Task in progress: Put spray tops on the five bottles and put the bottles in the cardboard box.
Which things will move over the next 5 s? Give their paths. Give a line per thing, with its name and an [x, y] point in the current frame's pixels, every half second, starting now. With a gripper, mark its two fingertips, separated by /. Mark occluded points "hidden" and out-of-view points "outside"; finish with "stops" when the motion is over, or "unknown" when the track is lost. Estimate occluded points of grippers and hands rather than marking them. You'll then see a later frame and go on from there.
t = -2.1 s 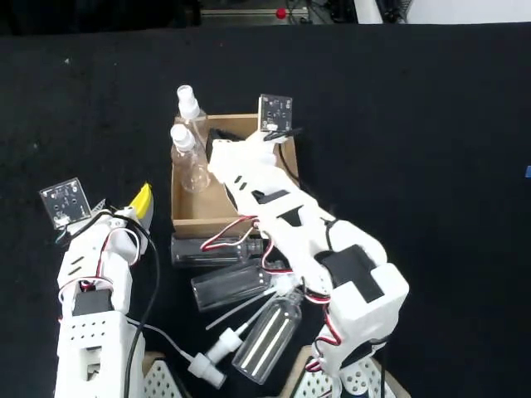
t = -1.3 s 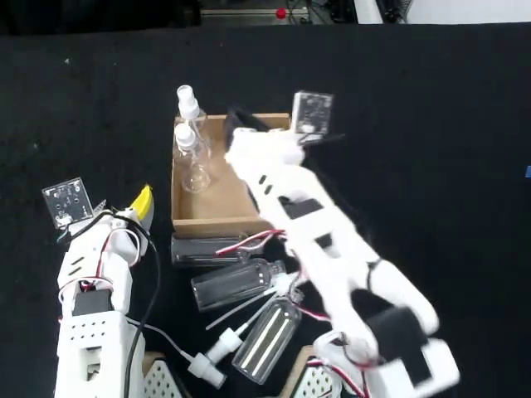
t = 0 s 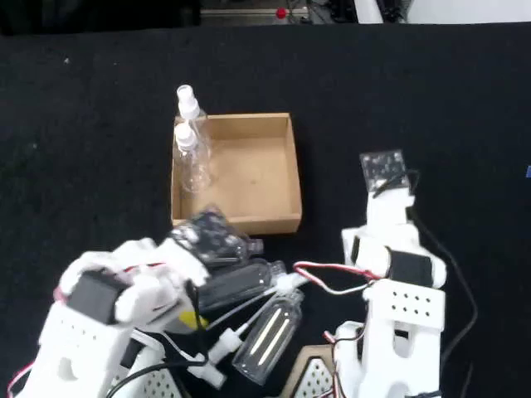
clear plastic bottle: [236, 284] [236, 284] [236, 284] [237, 283] [238, 282] [241, 289] [239, 296] [230, 300] [196, 288] [149, 275] [52, 254]
clear plastic bottle: [268, 337] [268, 337] [268, 337] [268, 337] [268, 337] [268, 337] [272, 342] [276, 347] stops
white spray top: [271, 291] [271, 291] [271, 291] [271, 291] [271, 291] [271, 291] [276, 297] [282, 306] stops
left gripper: [207, 326]/[199, 302] [229, 323]/[211, 276] [235, 314]/[217, 268] [237, 313]/[220, 267] [238, 313]/[223, 266] [249, 312]/[233, 271] [245, 315]/[232, 279] [233, 316]/[223, 285] [194, 308]/[188, 274] [148, 299]/[142, 263] [74, 285]/[53, 249]
right gripper: [373, 215]/[382, 215] [370, 222]/[379, 222] stops

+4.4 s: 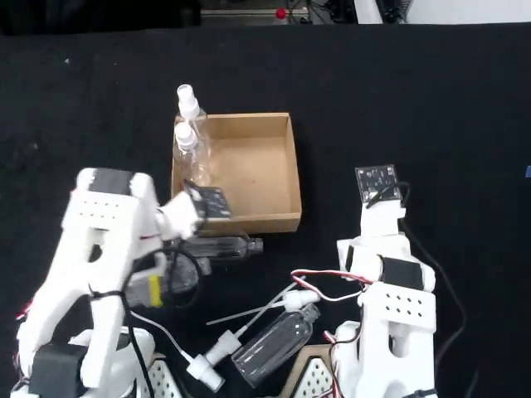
clear plastic bottle: [168, 279] [71, 258] [31, 251] [27, 253] [24, 255] [23, 249] hidden hidden hidden hidden hidden
left gripper: [163, 302]/[159, 266] [89, 288]/[71, 252] [59, 280]/[34, 245] [58, 276]/[32, 244] [56, 272]/[30, 243] [52, 265]/[27, 237] [33, 257]/[14, 230] [12, 251]/[0, 227] outside outside outside
right gripper: [369, 225]/[377, 225] [369, 225]/[377, 225] [369, 225]/[377, 225] [369, 225]/[377, 225] [369, 225]/[377, 225] [369, 225]/[377, 225] [328, 249]/[335, 245] [264, 288]/[270, 277] [212, 322]/[219, 301] [187, 352]/[197, 323] [188, 357]/[197, 328]

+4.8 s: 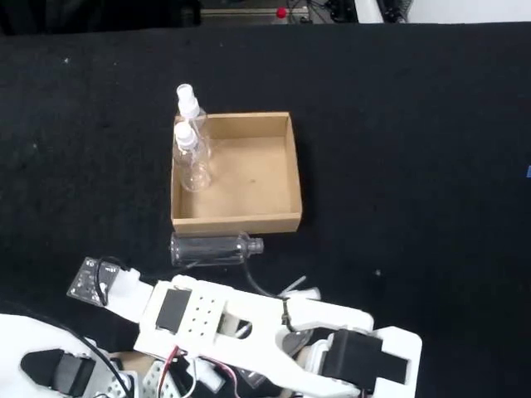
white spray top with curved tube: [187, 357] [187, 357] [189, 357] [203, 356] [222, 352] [222, 352] [221, 353] [220, 354] [215, 355] [208, 355] [203, 357]
white spray top: [239, 332] [239, 332] [239, 332] [244, 329] [247, 329] [247, 329] [247, 329] [246, 326] [244, 323] [237, 312] [225, 290]
right gripper: [187, 352]/[196, 323] [191, 365]/[199, 336] [194, 360]/[201, 336] [201, 349]/[208, 325] [224, 306]/[236, 284] [231, 310]/[241, 287] [235, 343]/[235, 312] [236, 349]/[230, 319] [234, 349]/[225, 323] [224, 331]/[218, 311] [212, 302]/[210, 283]

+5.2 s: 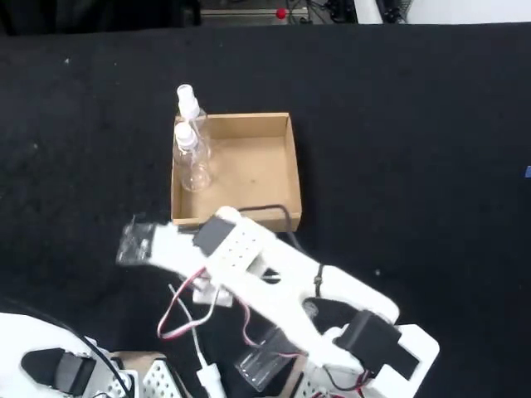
clear plastic bottle: [275, 347] [276, 349] [276, 349] [276, 349] [277, 349] [280, 347] [283, 345] [284, 344] [286, 343] [287, 342] [286, 338]
white spray top with curved tube: [202, 358] [202, 358] [202, 358] [202, 358] [202, 358] [202, 358] [203, 360] [195, 344] [187, 328] [180, 320] [179, 341]
white spray top: [220, 281] [216, 292] stops
right gripper: [207, 291]/[207, 271] [197, 299]/[202, 279] [198, 304]/[205, 274] [203, 308]/[211, 278] [204, 326]/[211, 296] [198, 364]/[204, 335] [203, 368]/[206, 350] [200, 352]/[204, 335] [196, 337]/[202, 320] [193, 330]/[200, 314] [197, 353]/[203, 335]

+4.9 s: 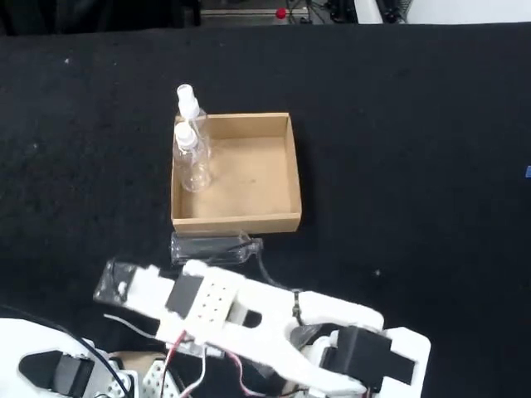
clear plastic bottle: hidden hidden hidden hidden hidden hidden hidden hidden [37, 235] [65, 220] [70, 227]
white spray top with curved tube: [176, 341] [189, 342] [189, 344] [187, 343] [181, 322] [268, 276] [355, 231] [408, 205] [419, 212] [426, 206] hidden
left gripper: outside outside outside outside outside outside outside outside [40, 197]/[12, 215] [73, 186]/[42, 201] [77, 192]/[47, 209]
right gripper: [194, 352]/[200, 335] [207, 356]/[213, 333] [209, 360]/[213, 333] [204, 357]/[208, 338] [205, 337]/[211, 320] [278, 291]/[289, 283] [352, 245]/[366, 246] [396, 216]/[412, 225] [402, 211]/[416, 226] [413, 216]/[431, 223] [414, 218]/[432, 223]

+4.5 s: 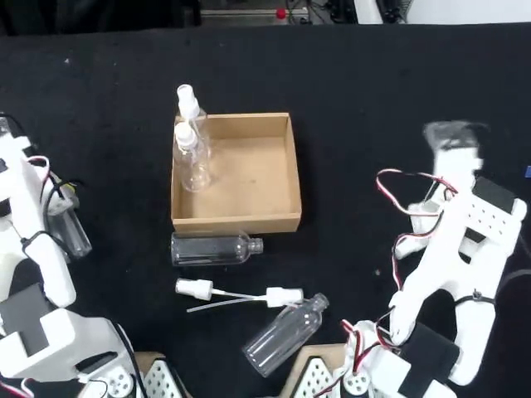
clear plastic bottle: [65, 220] [70, 227] [76, 235] [81, 242] [83, 244] [84, 243] [89, 239] [108, 227] [131, 217] [178, 212] [195, 197]
white spray top with curved tube: [426, 206] hidden hidden hidden hidden hidden [409, 195] [352, 156] [297, 110] [265, 87] [253, 69]
left gripper: [73, 186]/[42, 201] [77, 192]/[47, 209] [82, 198]/[52, 216] [86, 204]/[56, 223] [88, 206]/[58, 226] [89, 206]/[59, 224] [94, 202]/[65, 218] [119, 197]/[88, 208] [152, 193]/[117, 196] [204, 201]/[167, 193] [222, 177]/[178, 176]
right gripper: [413, 216]/[431, 223] [414, 218]/[432, 223] [415, 221]/[432, 222] [415, 224]/[431, 223] [409, 229]/[426, 227] [406, 222]/[425, 219] [404, 174]/[428, 175] [342, 133]/[374, 131] [283, 93]/[318, 87] [251, 69]/[290, 58] [239, 52]/[278, 42]

